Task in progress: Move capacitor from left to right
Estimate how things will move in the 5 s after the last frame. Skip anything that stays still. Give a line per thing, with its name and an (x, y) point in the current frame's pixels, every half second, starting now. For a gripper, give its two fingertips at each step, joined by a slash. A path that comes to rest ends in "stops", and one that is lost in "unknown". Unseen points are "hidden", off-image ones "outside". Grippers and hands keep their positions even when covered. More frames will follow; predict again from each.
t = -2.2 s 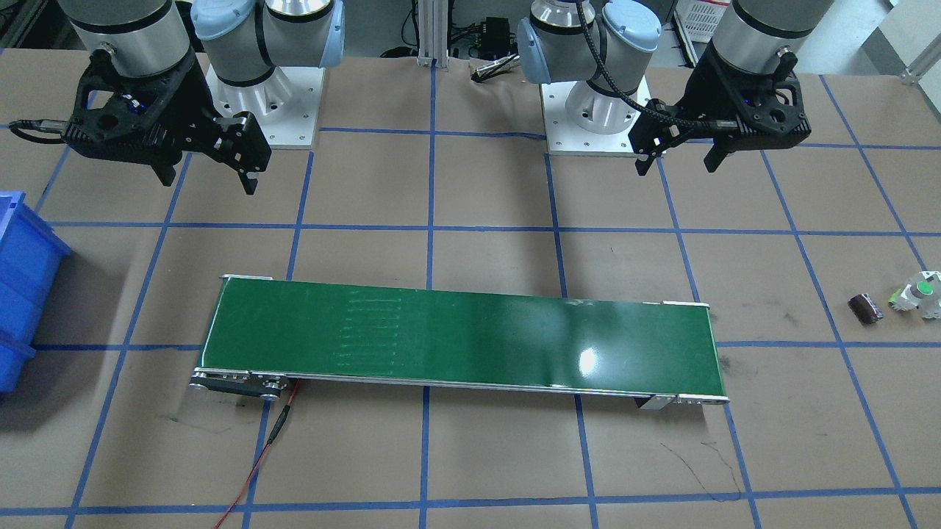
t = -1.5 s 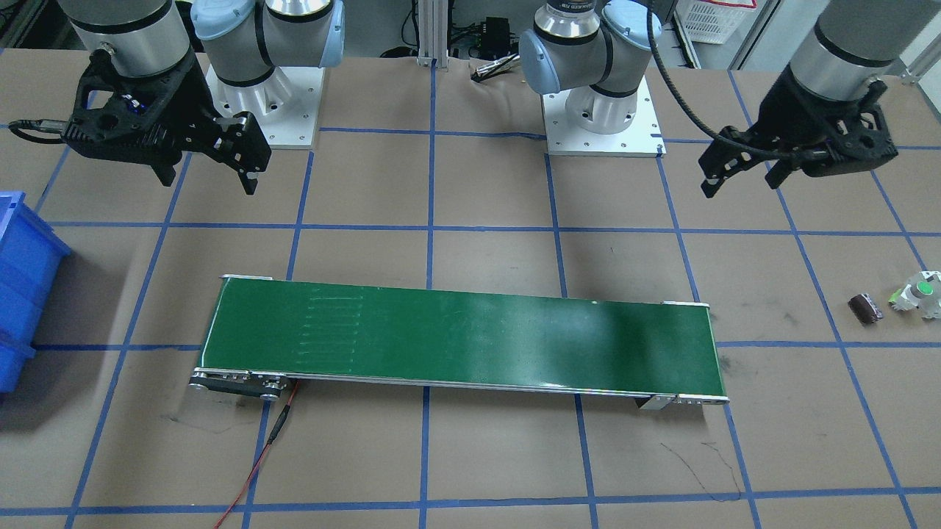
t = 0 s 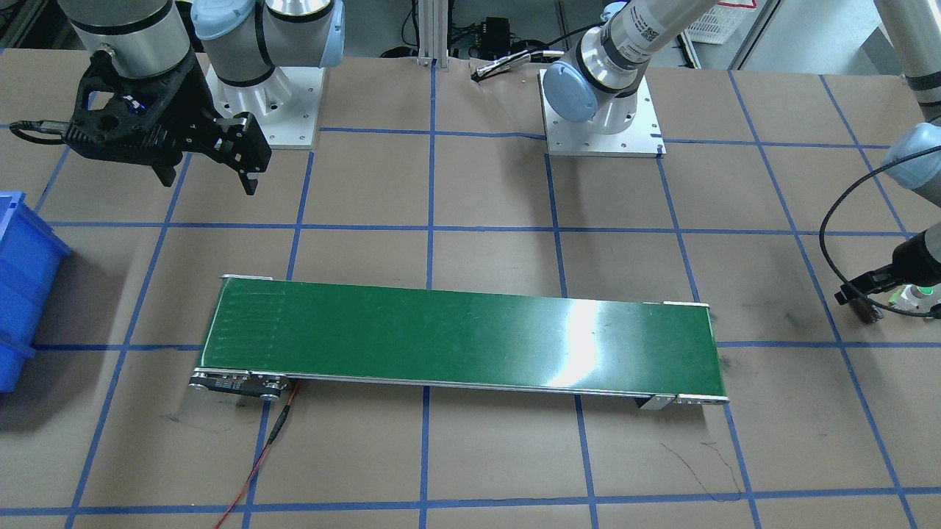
small dark cylindrical capacitor: (864, 309) (864, 309) (864, 309) (864, 309) (843, 317) (803, 333) (765, 342) (730, 345) (695, 347) (658, 346) (620, 342)
robot's left gripper: (879, 287)/(838, 299) (877, 289)/(836, 300) (875, 291)/(838, 301) (865, 296)/(847, 302) (875, 293)/(859, 297) (839, 312)/(818, 312) (742, 331)/(720, 327) (711, 336)/(691, 331) (708, 337)/(686, 333) (750, 297)/(687, 287) (793, 260)/(723, 259)

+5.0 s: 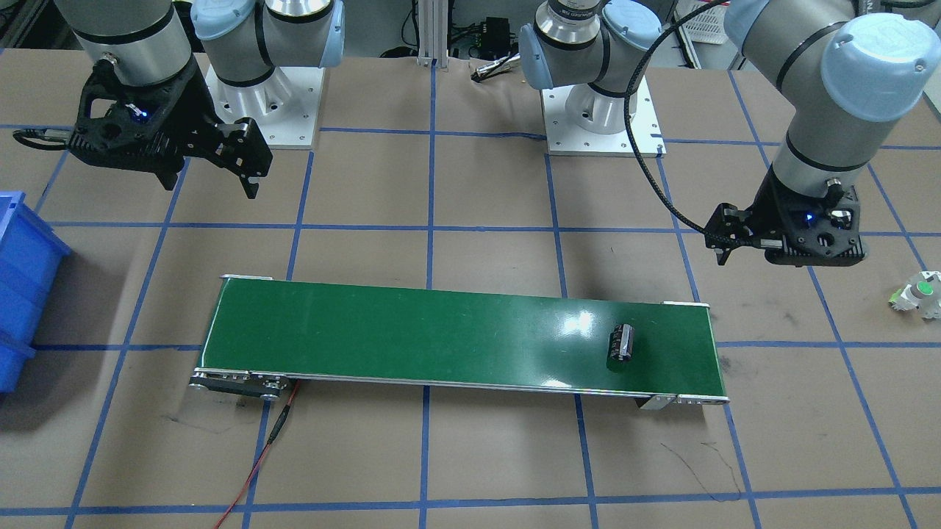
small dark cylindrical capacitor: (622, 342) (599, 344) (572, 343) (544, 341) (516, 339) (488, 336) (460, 334) (432, 332) (403, 330) (374, 328) (347, 326)
robot's left gripper: (791, 261)/(721, 260) (801, 255)/(731, 260) (802, 255)/(733, 260) (803, 255)/(733, 260) (802, 255)/(733, 260) (801, 255)/(732, 260) (801, 254)/(731, 259) (795, 246)/(726, 251) (768, 231)/(705, 240) (734, 201)/(676, 211) (719, 187)/(663, 197)
robot's right gripper: (252, 193)/(177, 186) (252, 193)/(177, 186) (252, 193)/(177, 186) (252, 193)/(177, 186) (252, 193)/(177, 185) (252, 193)/(177, 185) (252, 193)/(177, 185) (253, 195)/(178, 187) (263, 217)/(193, 210) (279, 260)/(216, 253) (298, 276)/(238, 270)

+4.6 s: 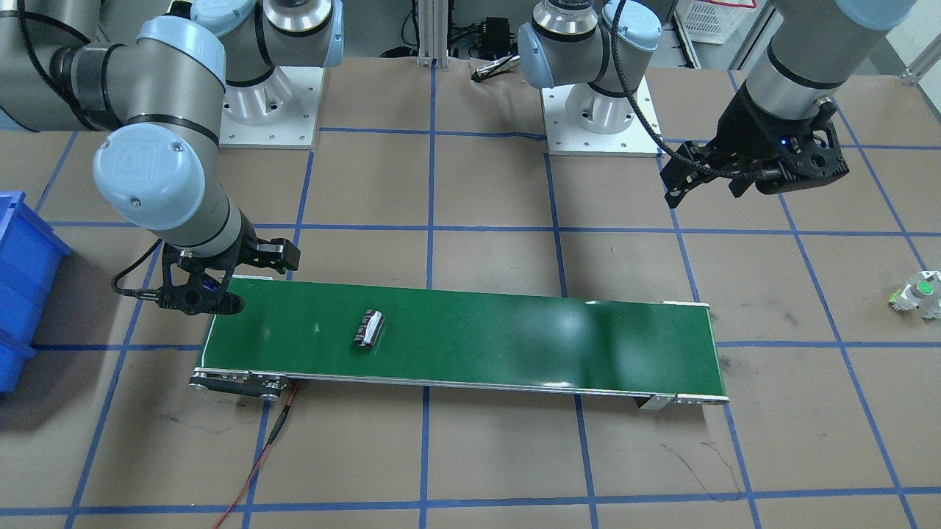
small dark cylindrical capacitor: (369, 328) (342, 326) (314, 325) (284, 327) (241, 324) (187, 316) hidden hidden hidden hidden hidden
robot's left gripper: (730, 194)/(672, 204) (720, 193)/(664, 204) (718, 215)/(664, 228) (714, 218)/(662, 232) (706, 215)/(652, 228) stops
robot's right gripper: (282, 265)/(219, 258) (307, 278)/(248, 272) (327, 295)/(273, 289) (321, 317)/(273, 307) (279, 322)/(260, 318) (231, 313)/(210, 309) (64, 269)/(37, 270) outside outside outside outside

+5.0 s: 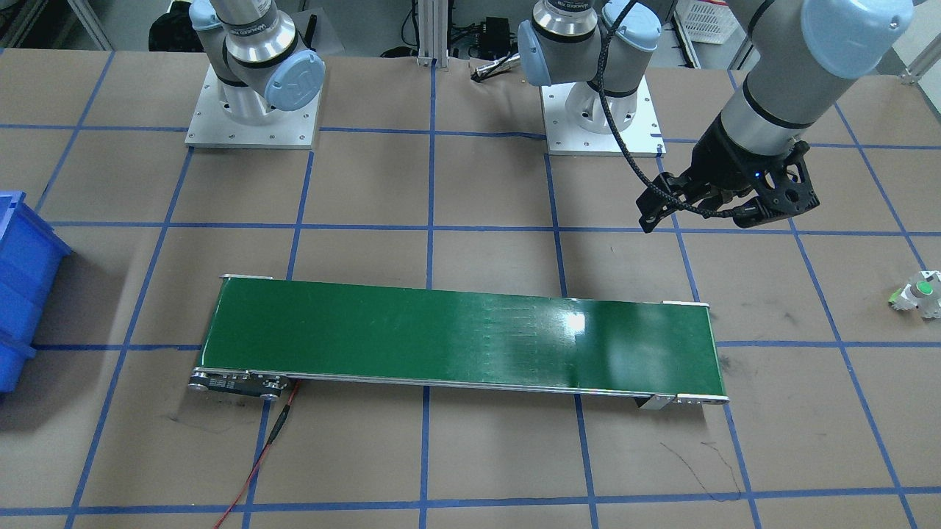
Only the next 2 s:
robot's left gripper: (699, 214)/(646, 228) (695, 216)/(642, 229) (685, 216)/(630, 228) stops
robot's right gripper: outside (28, 146)/outside (202, 138)/(124, 140) (275, 170)/(199, 170) (277, 186)/(201, 186)

